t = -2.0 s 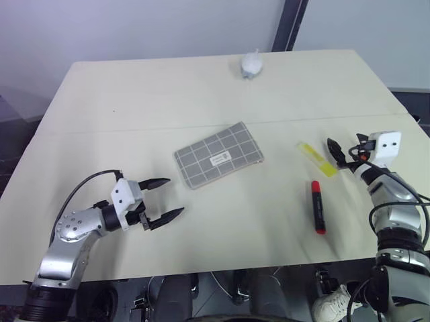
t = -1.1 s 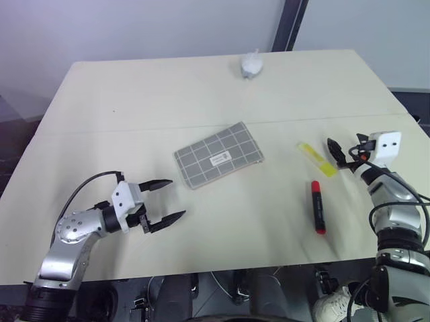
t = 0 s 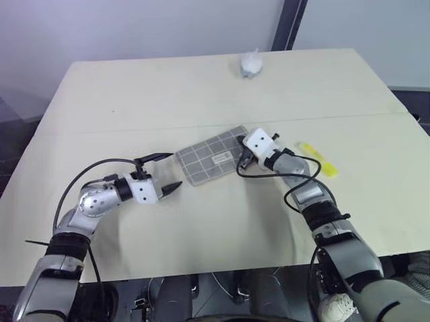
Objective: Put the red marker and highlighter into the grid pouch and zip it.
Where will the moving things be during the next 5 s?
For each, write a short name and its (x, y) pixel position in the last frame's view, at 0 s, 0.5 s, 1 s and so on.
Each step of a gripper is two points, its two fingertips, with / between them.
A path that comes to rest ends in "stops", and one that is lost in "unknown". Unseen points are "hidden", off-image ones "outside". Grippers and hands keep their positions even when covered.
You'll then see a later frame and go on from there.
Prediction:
gray grid zipper pouch: (219, 156) (219, 156) (219, 151) (219, 146) (220, 140) (219, 141) (219, 141) (222, 143) stops
yellow highlighter: (318, 159) (318, 159) (318, 159) (318, 159) (318, 159) (318, 159) (318, 159) (318, 159) (318, 159) (311, 156) (293, 148)
left gripper: (174, 154)/(183, 181) (200, 155)/(195, 181) (200, 155)/(195, 174) (199, 155)/(194, 167) (198, 148)/(195, 156) (199, 148)/(196, 156) (200, 148)/(196, 156) (204, 151)/(199, 160) (203, 152)/(199, 162) stops
right gripper: (236, 138)/(241, 135) (234, 142)/(239, 140) (237, 148)/(249, 140) (240, 155)/(258, 141) (237, 154)/(257, 142) (227, 158)/(239, 150) (217, 162)/(221, 159) (207, 171)/(211, 162) (244, 166)/(260, 150) (286, 150)/(311, 140) (286, 154)/(300, 145)

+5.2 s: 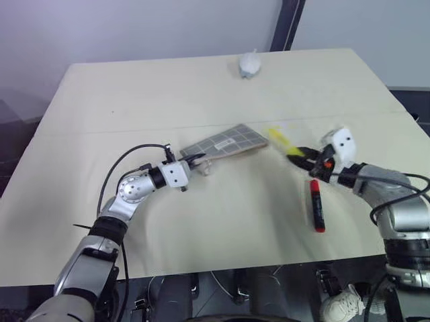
gray grid zipper pouch: (224, 144) (227, 144) (230, 146) (237, 145) (239, 150) (237, 149) (239, 150) (242, 151) (246, 152) stops
yellow highlighter: (286, 144) (264, 160) (259, 159) (248, 151) (249, 145) (245, 143) hidden hidden hidden hidden hidden
red and black marker: (318, 207) (318, 207) (318, 207) (318, 207) (318, 207) (310, 200) (289, 181) (267, 164) (247, 153) (247, 153) hidden
left gripper: (206, 154)/(202, 163) (208, 151)/(203, 160) (212, 150)/(206, 160) (215, 152)/(209, 161) (213, 153)/(210, 160) (211, 152)/(207, 160) (213, 152)/(210, 160) (217, 151)/(214, 159) (222, 150)/(219, 158) (221, 156)/(218, 163) (226, 154)/(220, 163)
right gripper: (286, 156)/(295, 148) (269, 172)/(276, 162) (263, 169)/(269, 158) (242, 165)/(248, 145) (262, 178)/(278, 153) (287, 183)/(308, 171) (270, 171)/(281, 163) (252, 160)/(254, 155) (233, 154)/(238, 144) (238, 168)/(250, 138) (214, 174)/(230, 162)

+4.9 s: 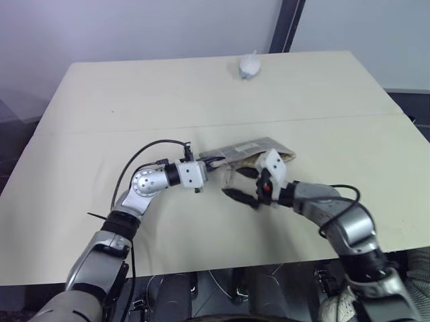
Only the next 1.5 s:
gray grid zipper pouch: (248, 153) (245, 154) (242, 156) (239, 158)
left gripper: (226, 158)/(222, 165) (219, 153)/(218, 167) (211, 150)/(216, 172) (202, 148)/(214, 176)
right gripper: (221, 189)/(235, 170) (232, 179)/(248, 165) (255, 185)/(269, 169) (278, 192)/(291, 172)

